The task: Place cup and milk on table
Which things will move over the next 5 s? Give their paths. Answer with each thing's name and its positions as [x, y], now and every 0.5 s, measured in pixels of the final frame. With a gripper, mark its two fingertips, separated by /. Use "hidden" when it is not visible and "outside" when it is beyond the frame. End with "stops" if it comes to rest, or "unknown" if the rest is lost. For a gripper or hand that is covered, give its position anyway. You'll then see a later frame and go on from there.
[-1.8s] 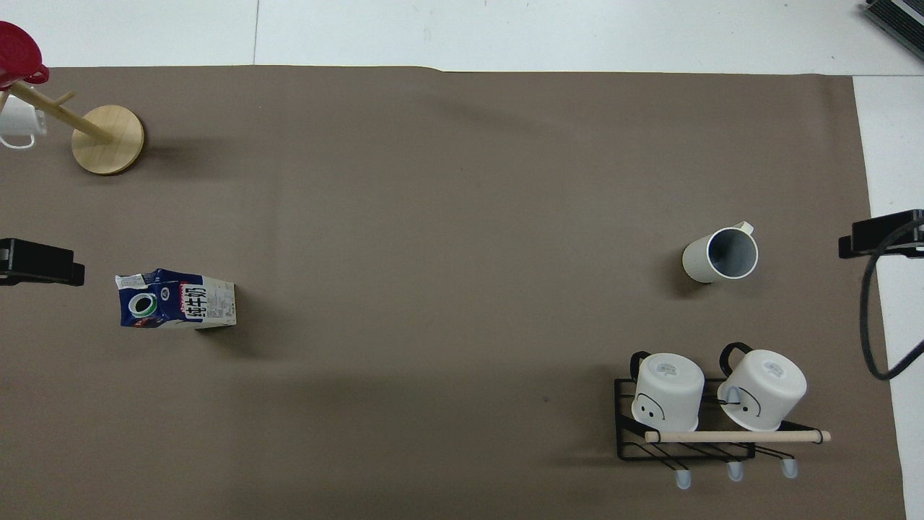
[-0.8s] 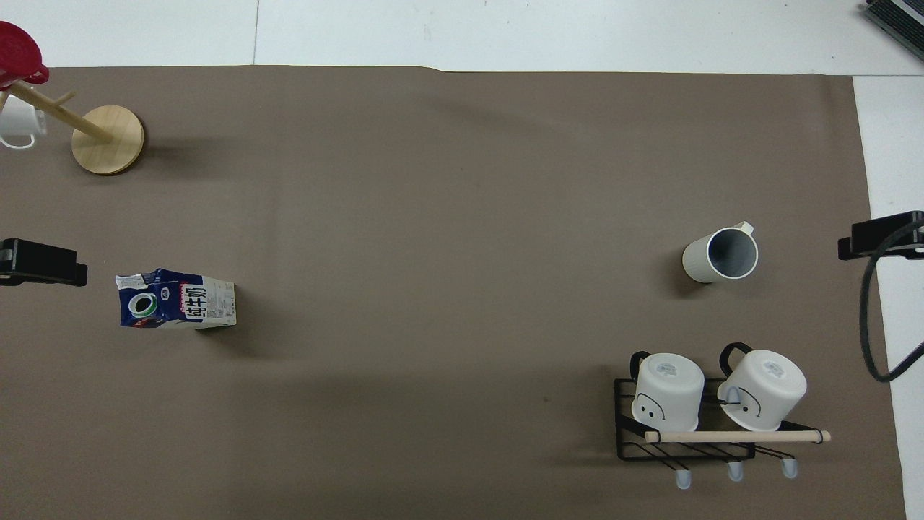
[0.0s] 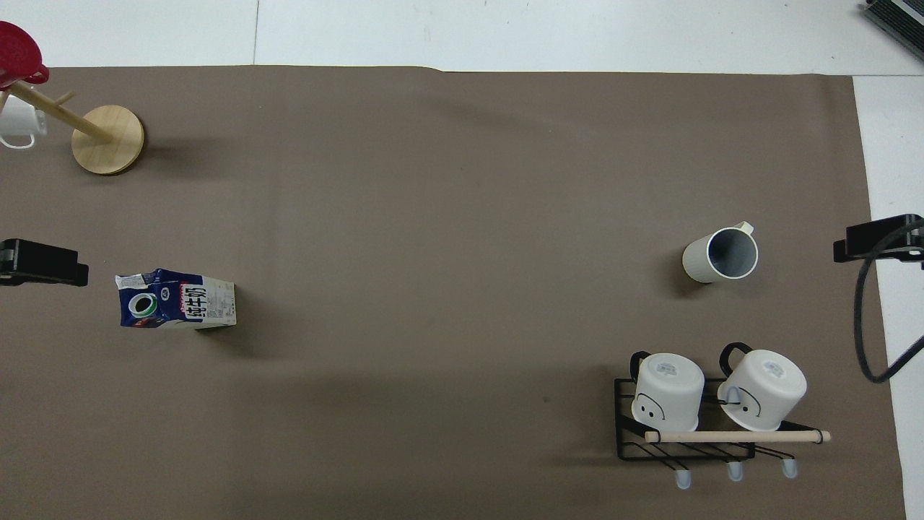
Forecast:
white mug with grey interior: [720, 254] [720, 254] [720, 254] [720, 254] [720, 254] [720, 254] [720, 254] [720, 252] [718, 236] [656, 219] [583, 230]
robot's left gripper: [76, 275]/outside [76, 275]/outside [76, 275]/outside [77, 276]/outside [82, 279]/outside [82, 280]/outside [82, 280]/outside [82, 280]/outside [84, 279]/outside [87, 278]/[2, 284] [121, 287]/[43, 291]
robot's right gripper: outside/[846, 249] [921, 258]/[839, 251] [869, 250]/[793, 243] [792, 238]/[728, 234] [747, 232]/[691, 228] [730, 242]/[678, 239] [719, 246]/[681, 245] [700, 247]/[697, 247] [701, 232]/[698, 232] [649, 204]/[646, 203] [573, 212]/[571, 211]

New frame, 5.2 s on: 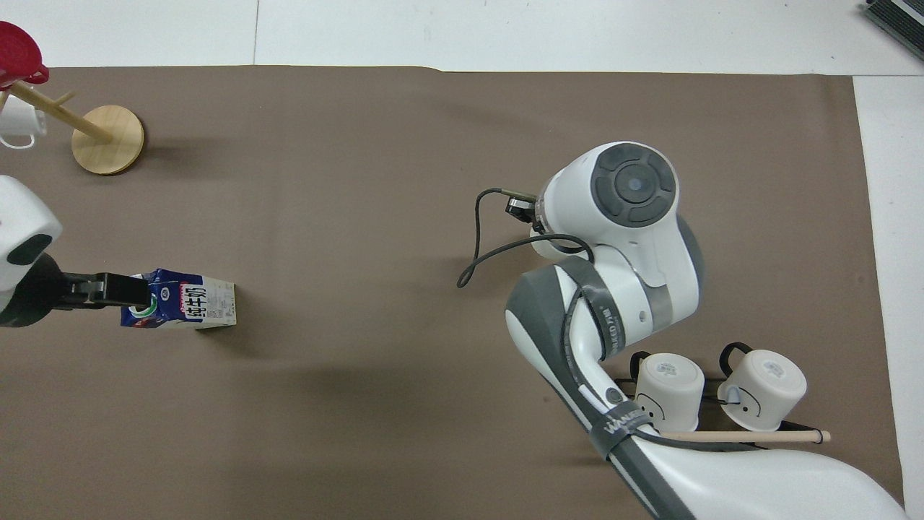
white mug with grey interior: [560, 235] hidden hidden hidden hidden [487, 273] stops
blue and white milk carton: [176, 299] [176, 299] [176, 299] [176, 299] [166, 285] [175, 277] [281, 286] [377, 278] [404, 273] stops
robot's left gripper: [140, 296]/[66, 300] [173, 302]/[107, 306] [179, 302]/[124, 305] [167, 301]/[139, 302] [154, 286]/[124, 288] [150, 271]/[119, 273] [276, 283]/[246, 289] [375, 276]/[347, 281] [401, 269]/[375, 274] [414, 270]/[370, 278] [414, 264]/[352, 277]
robot's right gripper: [544, 220]/[541, 220] [471, 242]/[468, 241] [465, 257]/[463, 256] [468, 266]/[465, 265] [480, 275]/[462, 270] [505, 269]/[450, 253] [603, 250]/[540, 234] [743, 252]/[673, 241] [826, 261]/[755, 251] [871, 251]/[797, 239] [915, 244]/[833, 233]

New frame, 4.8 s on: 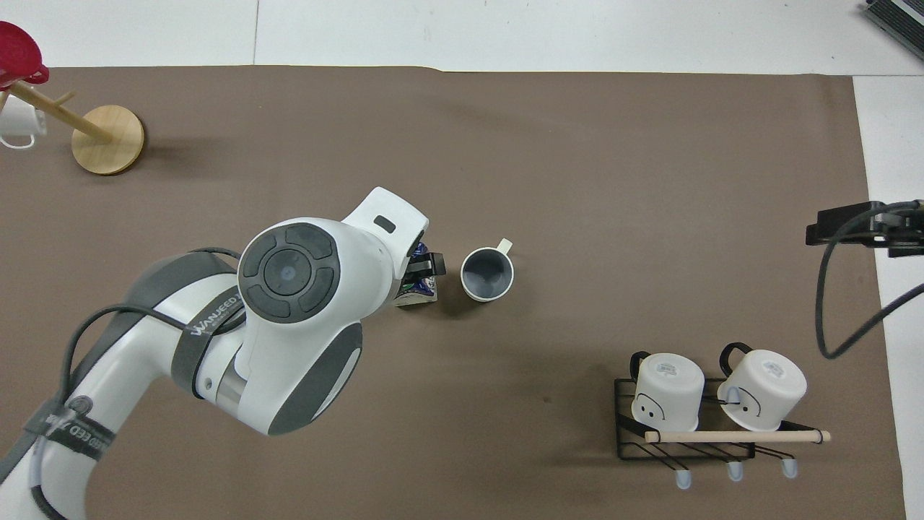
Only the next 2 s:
robot's left gripper: [421, 267]/[360, 279] [347, 253]/[277, 265] [206, 240]/[124, 245] [115, 260]/[28, 261] [89, 267]/[1, 267]
robot's right gripper: [894, 244]/[816, 233] outside/[857, 250] stops

